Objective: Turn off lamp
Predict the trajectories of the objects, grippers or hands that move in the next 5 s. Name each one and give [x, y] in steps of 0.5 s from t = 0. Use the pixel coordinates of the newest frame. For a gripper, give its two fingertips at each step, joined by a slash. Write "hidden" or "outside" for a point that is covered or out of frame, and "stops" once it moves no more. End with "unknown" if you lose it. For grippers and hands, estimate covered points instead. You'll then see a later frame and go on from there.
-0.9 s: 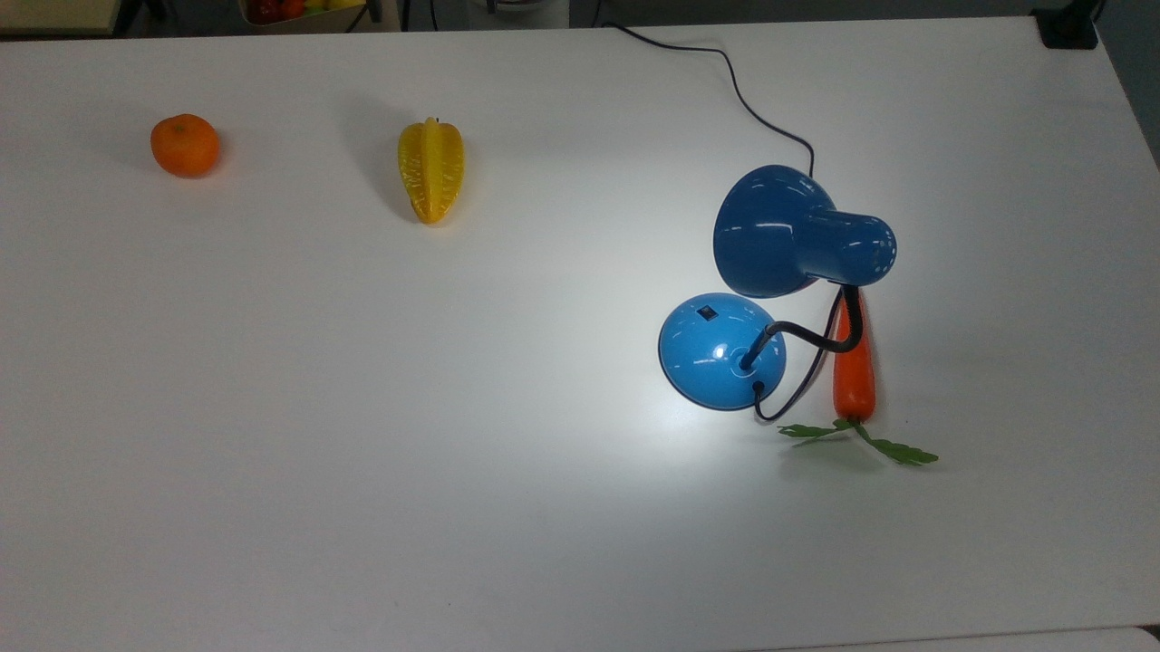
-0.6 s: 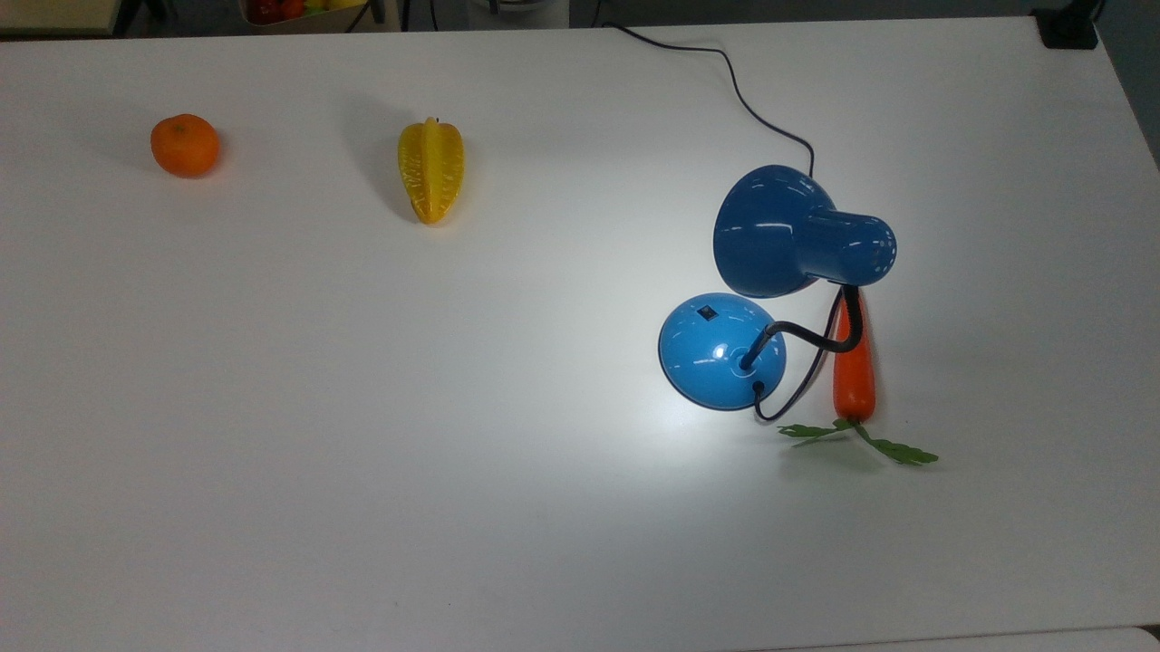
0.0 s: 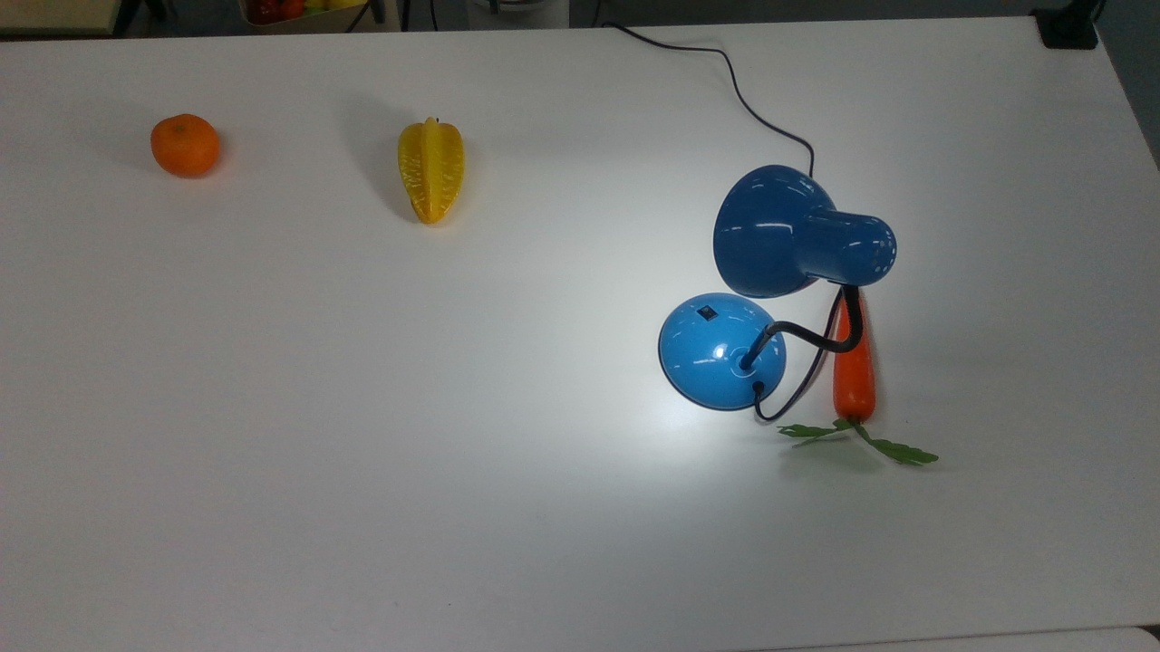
gripper: [398, 20]/[497, 14] [402, 22]/[494, 16] [437, 33]/[465, 32] [461, 35]/[463, 35] [491, 51]/[495, 51] [540, 100]/[542, 100] [570, 139]/[572, 138] [608, 201]/[610, 200] [632, 246]/[634, 246] [665, 268]/[667, 268] [689, 300]/[691, 299]

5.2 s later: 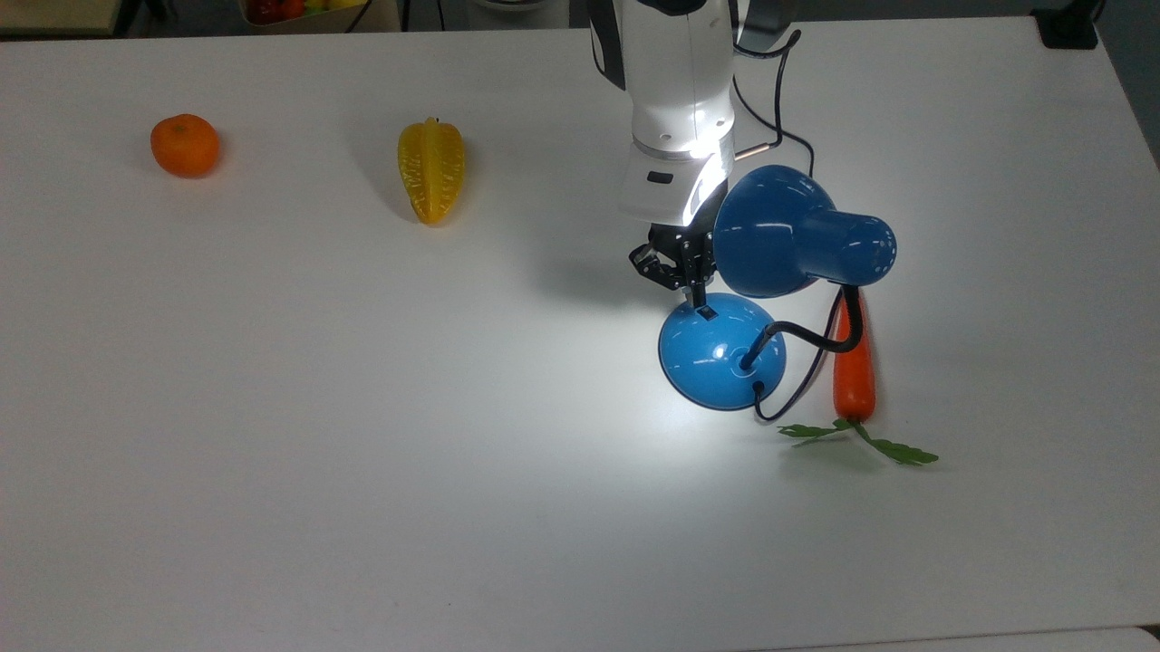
gripper: [696, 307]/[698, 306] [707, 307]/[708, 307] [708, 311]/[710, 310] [708, 315]/[710, 315] [706, 315]/[708, 314] [699, 311]/[701, 310] [651, 245]/[671, 238] [545, 126]/[625, 105] [475, 6]/outside outside outside

